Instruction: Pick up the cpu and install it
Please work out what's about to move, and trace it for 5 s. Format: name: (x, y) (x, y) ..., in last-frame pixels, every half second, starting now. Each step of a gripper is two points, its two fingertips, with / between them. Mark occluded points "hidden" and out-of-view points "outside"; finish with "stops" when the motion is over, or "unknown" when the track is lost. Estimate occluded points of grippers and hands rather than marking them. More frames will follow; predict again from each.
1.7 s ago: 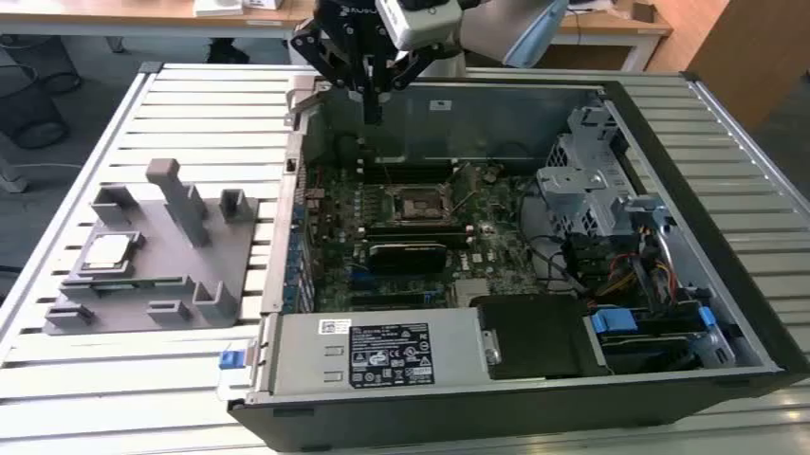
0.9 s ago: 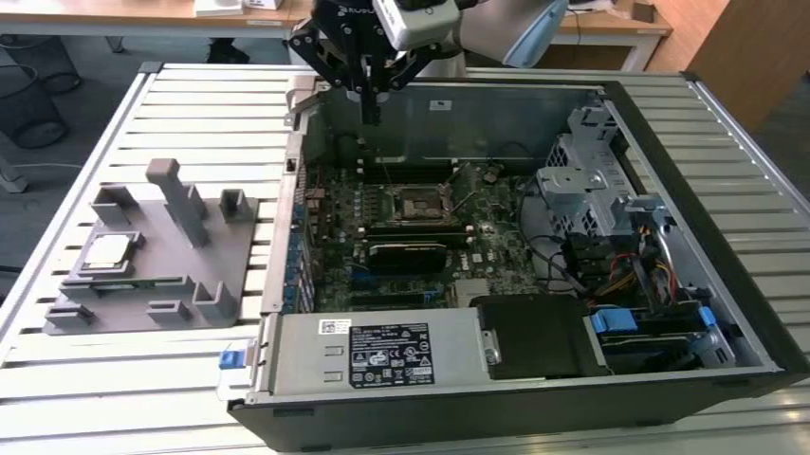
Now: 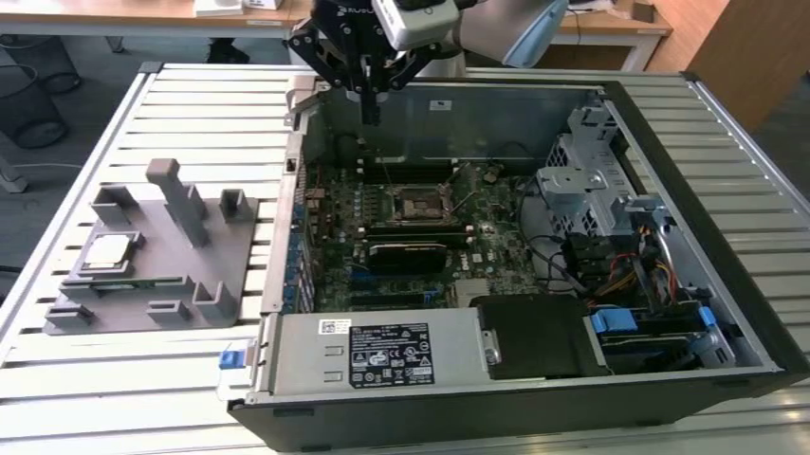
gripper: (371, 126)/(370, 126) (369, 126)/(368, 126) (366, 126)/(366, 126) (365, 126)/(364, 126) (362, 127)/(362, 126) (361, 127)/(360, 127) (359, 127)/(358, 127) (357, 127)/(356, 127) (354, 127)/(353, 127) (351, 127)/(351, 127) (344, 128)/(343, 127)

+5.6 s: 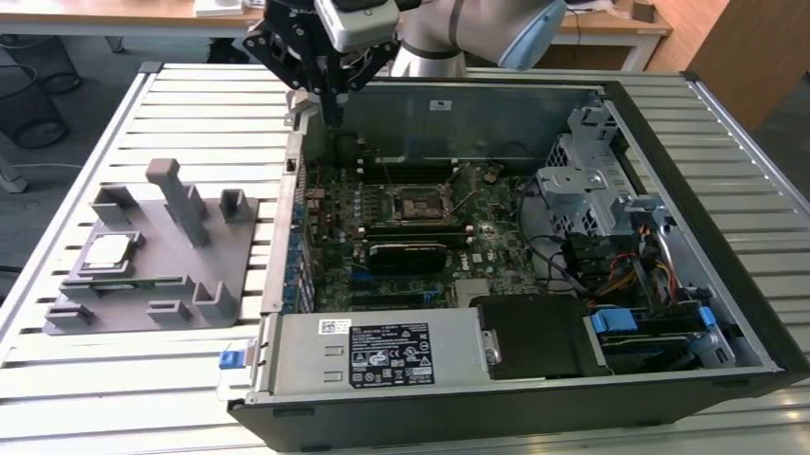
gripper: (335, 128)/(334, 128) (328, 128)/(327, 128) (322, 128)/(322, 128) (317, 128)/(316, 128) (313, 129)/(312, 129) (308, 129)/(308, 129) (304, 129)/(303, 129) (299, 129)/(299, 129) (295, 129)/(294, 129) (290, 130)/(290, 130) (286, 130)/(286, 130)

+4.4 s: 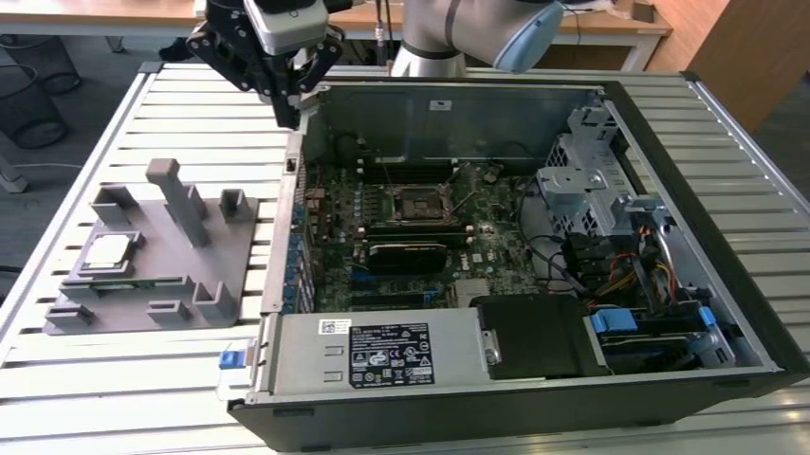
gripper: (291, 129)/(291, 129) (287, 130)/(286, 130) (282, 130)/(281, 130) (275, 130)/(274, 130) (269, 130)/(269, 130) (264, 130)/(264, 130) (259, 130)/(259, 130) (255, 130)/(254, 130) (250, 131)/(249, 131) (245, 131)/(245, 131) (241, 131)/(240, 131)

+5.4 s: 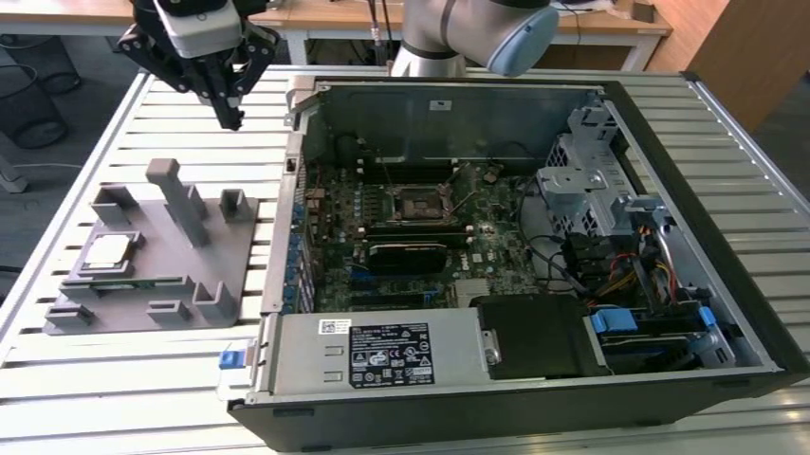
gripper: (237, 131)/(236, 131) (232, 131)/(232, 131) (228, 131)/(227, 131) (223, 132)/(223, 131) (219, 132)/(218, 132) (214, 132)/(213, 132) (208, 132)/(208, 132) (203, 132)/(202, 132) (195, 133)/(195, 133) (187, 133)/(187, 133) (180, 134)/(179, 134)

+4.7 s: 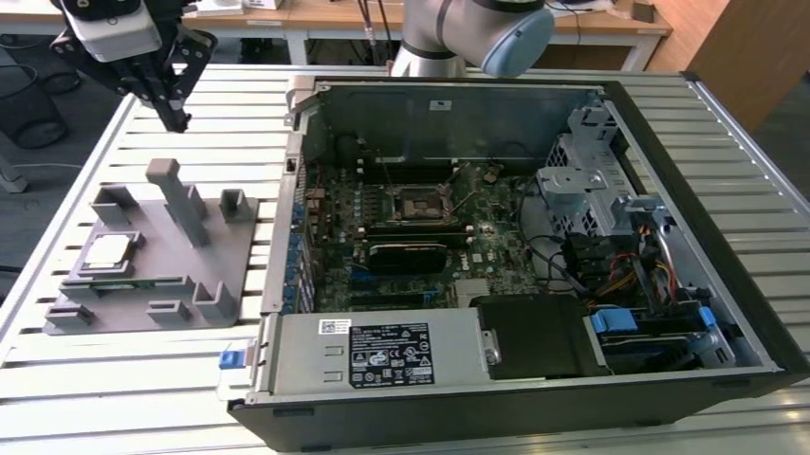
gripper: (184, 133)/(183, 133) (177, 134)/(177, 134) (171, 135)/(170, 135) (165, 135)/(164, 135) (159, 136)/(158, 135) (152, 136)/(152, 136) (147, 137)/(146, 137) (141, 137)/(140, 137) (134, 138)/(134, 138) (128, 138)/(128, 138) (123, 139)/(122, 139)

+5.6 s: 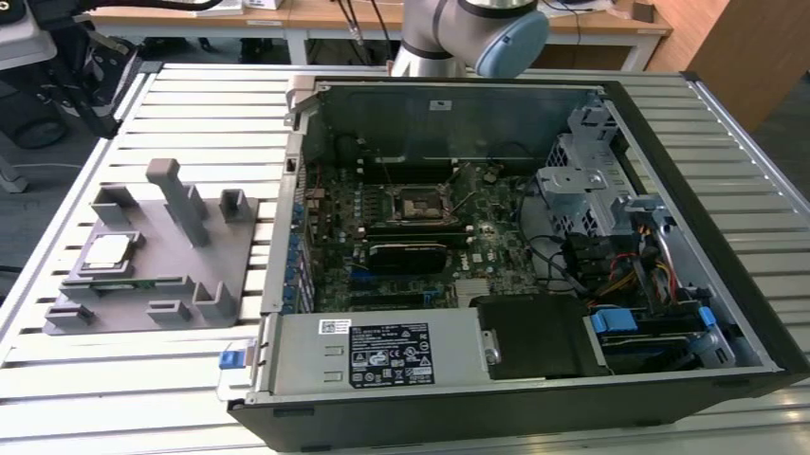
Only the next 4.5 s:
gripper: (116, 139)/(115, 139) (109, 140)/(108, 140) (102, 141)/(101, 141) (94, 142)/(94, 142) (87, 142)/(87, 142) (80, 143)/(80, 143) (73, 144)/(73, 144) (66, 145)/(65, 145) (59, 145)/(59, 145) (53, 146)/(52, 146)

